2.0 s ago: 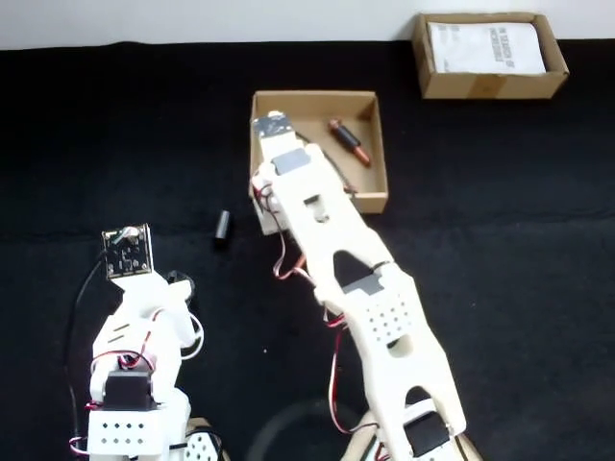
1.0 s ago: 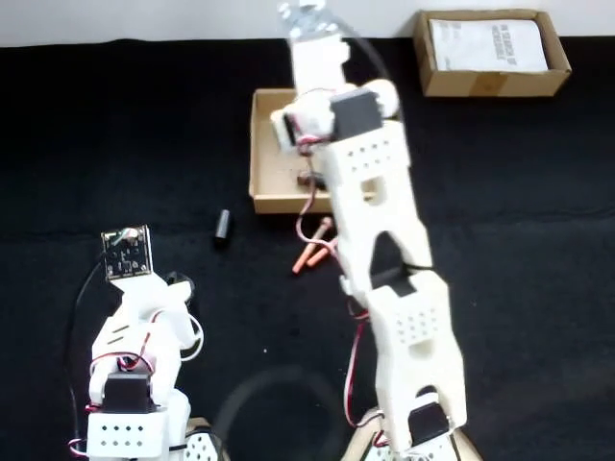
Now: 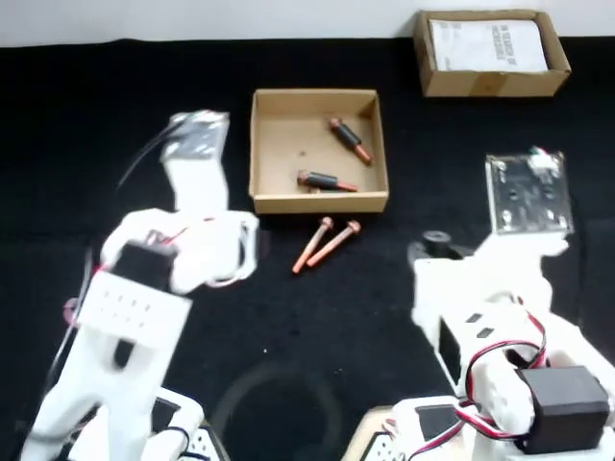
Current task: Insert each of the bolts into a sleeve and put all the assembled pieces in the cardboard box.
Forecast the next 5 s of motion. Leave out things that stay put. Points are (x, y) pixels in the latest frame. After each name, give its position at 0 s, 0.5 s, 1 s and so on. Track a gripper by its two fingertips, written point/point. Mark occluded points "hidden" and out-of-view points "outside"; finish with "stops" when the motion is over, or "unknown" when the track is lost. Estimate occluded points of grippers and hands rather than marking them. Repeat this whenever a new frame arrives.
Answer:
black sleeve: (436, 246) (505, 290) (501, 297) (503, 291) (500, 281) (452, 270) (392, 258) (355, 251) (350, 245) (343, 237) (342, 236)
copper bolt: (312, 245) (312, 245) (312, 245) (312, 245) (304, 236) (286, 214) (266, 189) (246, 196) (260, 205) (306, 196) (330, 189)
left gripper: (229, 223)/(263, 229) (295, 217)/(327, 226) (304, 219)/(331, 227) (313, 226)/(327, 231) (308, 216)/(319, 221) (286, 200)/(300, 206) (261, 183)/(280, 190) (236, 192)/(258, 201) (249, 196)/(271, 206) (296, 187)/(317, 195) (322, 179)/(342, 188)
right gripper: (415, 246)/(450, 248) (484, 284)/(516, 295) (482, 292)/(513, 300) (485, 285)/(514, 293) (482, 273)/(513, 284) (434, 263)/(463, 271) (375, 253)/(403, 256) (340, 246)/(366, 246) (335, 238)/(361, 240) (328, 231)/(354, 229) (325, 230)/(350, 225)

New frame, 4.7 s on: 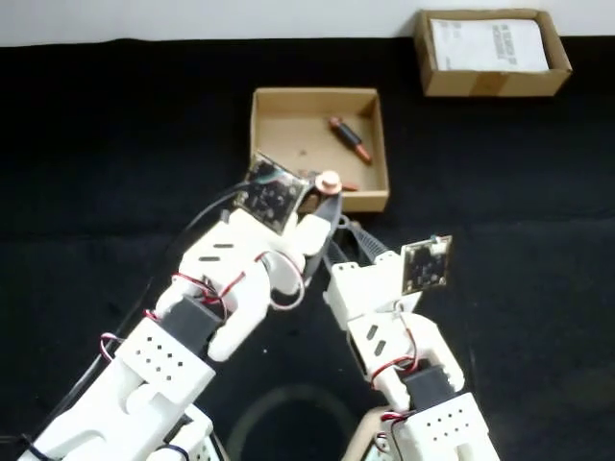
black sleeve: (341, 234) (342, 238) (343, 240) (345, 241) (344, 241) (336, 230) (346, 230) (383, 166) (359, 116) hidden hidden
copper bolt: (327, 195) (333, 185) (339, 181) (346, 185) (342, 203) (338, 221) (346, 227) (383, 163) (359, 113) hidden hidden
left gripper: (318, 186)/(338, 194) (324, 174)/(345, 183) (330, 168)/(351, 178) (336, 171)/(357, 182) (332, 189)/(353, 201) (326, 208)/(369, 229) (284, 238)/(329, 276) (218, 229)/(227, 231) (168, 224)/(175, 226) (148, 250)/(155, 252) (146, 250)/(153, 252)
right gripper: (325, 230)/(351, 225) (325, 231)/(349, 226) (326, 232)/(349, 227) (328, 233)/(353, 230) (327, 233)/(352, 230) (326, 233)/(351, 228) (331, 221)/(359, 220) (366, 152)/(398, 157) (340, 118)/(369, 116) (328, 151)/(346, 138) (322, 169)/(336, 155)

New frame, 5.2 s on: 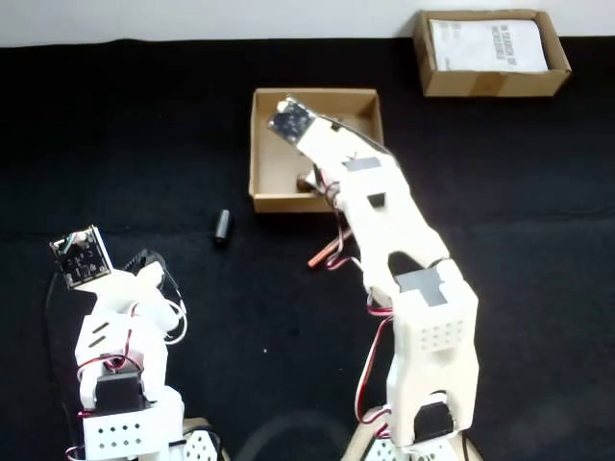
black sleeve: (222, 228) (222, 228) (222, 228) (222, 228) hidden hidden hidden hidden (295, 63) (393, 54) (503, 230)
copper bolt in black sleeve: (350, 140) hidden (350, 140) (350, 140) (350, 140) (350, 140) (350, 140) (350, 140) hidden (332, 152) (332, 152)
left gripper: (145, 251)/(153, 253) (145, 251)/(153, 253) (135, 257)/(143, 258) (95, 282)/(103, 281) (96, 282)/(103, 281) (96, 282)/(104, 281) (97, 282)/(104, 281) (99, 281)/(107, 280) (100, 281)/(108, 280) (111, 280)/(120, 279) (160, 257)/(169, 256)
right gripper: (320, 176)/(332, 162) (300, 173)/(325, 157) (238, 184)/(266, 176) (211, 220)/(237, 213) (212, 223)/(235, 218) (213, 227)/(232, 222) (220, 216)/(236, 213) (246, 147)/(266, 143) (274, 72)/(311, 67) (362, 56)/(412, 58) (474, 221)/(523, 233)

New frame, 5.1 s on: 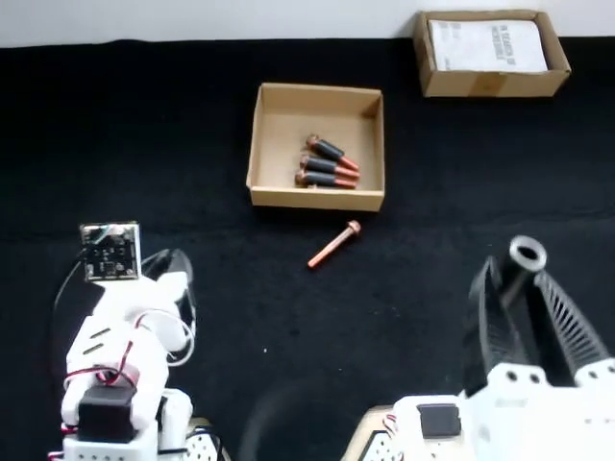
black sleeve: (519, 269) hidden hidden hidden hidden hidden hidden (436, 230) (354, 237) (335, 243) (330, 244)
copper bolt: (334, 244) (334, 244) (334, 244) (334, 244) (334, 244) (334, 244) hidden hidden (308, 95) (254, 176) (245, 182)
left gripper: (170, 251)/(179, 251) (216, 249)/(229, 255) (262, 247)/(279, 259) (300, 235)/(322, 249) (327, 220)/(354, 235) (339, 223)/(358, 238) (345, 200)/(356, 208) (345, 136)/(360, 145) (296, 80)/(324, 99) (242, 159)/(270, 178) (234, 169)/(261, 179)
right gripper: (491, 258)/(540, 273) (543, 270)/(571, 288) (594, 281)/(603, 303) (613, 290)/(613, 314) (613, 296)/(613, 320) (613, 289)/(613, 313) (542, 250)/(556, 267) (422, 224)/(449, 229) (340, 234)/(365, 231) (321, 242)/(346, 236) (317, 244)/(341, 237)

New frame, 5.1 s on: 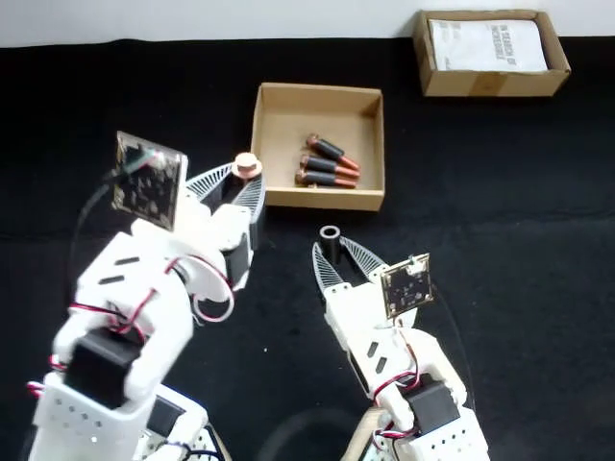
black sleeve: (330, 244) (331, 244) hidden (332, 244) (332, 244) (332, 244) hidden (331, 246) (338, 230) (335, 201) (321, 177)
copper bolt: (245, 180) (310, 190) (336, 188) (336, 186) (333, 188) (335, 204) (333, 217) (332, 238) (339, 227) (335, 197) (319, 171)
left gripper: (234, 167)/(260, 175) (300, 177)/(325, 189) (327, 174)/(350, 186) (327, 172)/(349, 183) (323, 174)/(346, 185) (325, 191)/(347, 201) (323, 203)/(345, 214) (303, 232)/(339, 250) (261, 256)/(282, 265) (210, 269)/(218, 271) (170, 278)/(178, 281)
right gripper: (316, 244)/(341, 237) (317, 245)/(342, 238) (318, 245)/(344, 239) (318, 245)/(343, 238) (318, 245)/(341, 239) (318, 245)/(343, 239) (318, 245)/(343, 239) (317, 244)/(342, 239) (324, 228)/(351, 224) (321, 201)/(348, 195) (318, 169)/(338, 156)

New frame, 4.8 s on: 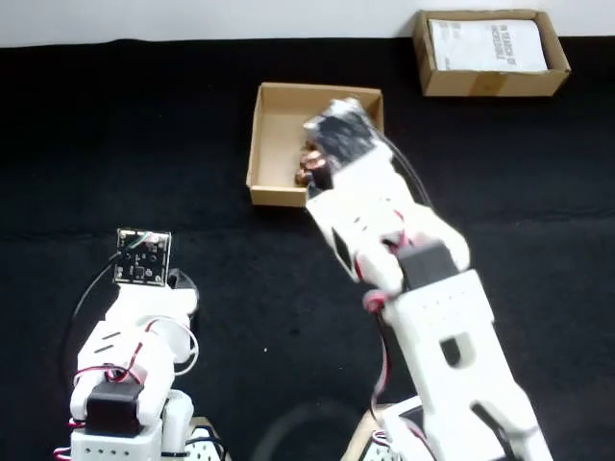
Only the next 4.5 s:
black sleeve: hidden (322, 164) (322, 164) hidden (341, 169) stops
black sleeve: (321, 177) hidden hidden hidden hidden (343, 130) (339, 134) (334, 140) stops
copper bolt: (330, 166) (330, 166) (330, 166) (330, 166) (346, 170) stops
copper bolt: (319, 171) hidden hidden hidden hidden (347, 133) (343, 137) (338, 142) stops
left gripper: (175, 270)/(183, 273) (162, 291)/(170, 293) (159, 291)/(166, 292) (159, 291)/(166, 292) (159, 291)/(166, 292) (159, 291)/(166, 292) (157, 300)/(165, 301) (155, 315)/(163, 316) (155, 325)/(162, 326) (155, 325)/(162, 326)
right gripper: (310, 179)/(333, 168) (331, 155)/(344, 137) (329, 152)/(338, 135) (324, 159)/(340, 137) (331, 144)/(356, 124) (353, 184)/(387, 171) (373, 252)/(399, 246) (388, 307)/(399, 307) (400, 336)/(410, 336) (418, 336)/(427, 337)

